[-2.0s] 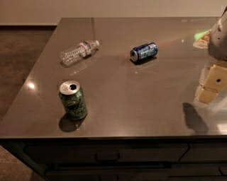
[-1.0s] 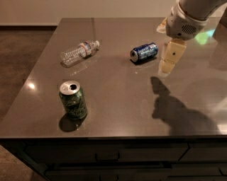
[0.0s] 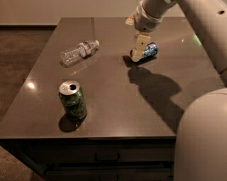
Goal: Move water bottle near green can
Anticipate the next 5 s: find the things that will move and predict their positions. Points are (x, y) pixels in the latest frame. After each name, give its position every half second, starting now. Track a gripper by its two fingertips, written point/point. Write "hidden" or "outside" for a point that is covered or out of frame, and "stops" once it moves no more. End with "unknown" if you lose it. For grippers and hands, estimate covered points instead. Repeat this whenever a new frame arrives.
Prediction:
robot gripper: (135, 60)/(127, 22) (128, 58)/(116, 22) (126, 58)/(112, 22) (122, 58)/(107, 24) (115, 58)/(98, 26) (107, 58)/(89, 28) (103, 59)/(82, 30) (99, 61)/(77, 33) (97, 62)/(75, 36) (90, 58)/(79, 43) (89, 53)/(81, 42)

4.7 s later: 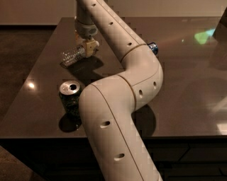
clear plastic water bottle: (79, 53) (81, 49) (82, 45) (86, 55) (88, 58) (88, 61) (88, 66) (87, 72) (87, 78) (86, 82) (85, 84)
robot gripper: (88, 56)/(80, 45) (90, 51)/(82, 41) (92, 47)/(83, 36) (98, 57)/(87, 46) (100, 60)/(89, 49) (99, 62)/(88, 51) (100, 68)/(88, 56) (99, 74)/(87, 62) (99, 79)/(87, 67) (99, 84)/(87, 71) (99, 87)/(86, 74)

